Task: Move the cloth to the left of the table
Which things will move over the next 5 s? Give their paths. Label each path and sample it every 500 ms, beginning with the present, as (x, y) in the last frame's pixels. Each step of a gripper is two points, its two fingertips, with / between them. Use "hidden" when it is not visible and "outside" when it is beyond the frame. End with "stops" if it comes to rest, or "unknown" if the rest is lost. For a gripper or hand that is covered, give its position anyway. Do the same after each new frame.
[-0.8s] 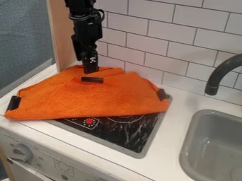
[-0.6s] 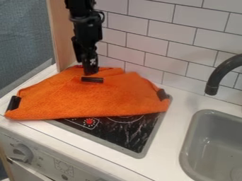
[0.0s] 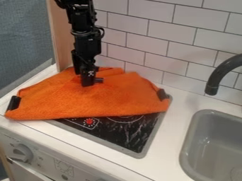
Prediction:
orange cloth with black clips: (89, 95) (89, 95) (89, 95) (90, 96) (91, 96) (91, 97) (91, 97) (90, 101) (89, 105) (88, 107) (88, 108)
black robot gripper: (88, 85)/(78, 74) (90, 86)/(81, 75) (90, 85)/(84, 79) (89, 86)/(85, 80) (90, 84)/(85, 79) (86, 90)/(81, 84) (81, 95)/(78, 89) (73, 113)/(70, 106) (66, 132)/(62, 123) (67, 134)/(63, 124) (75, 125)/(68, 115)

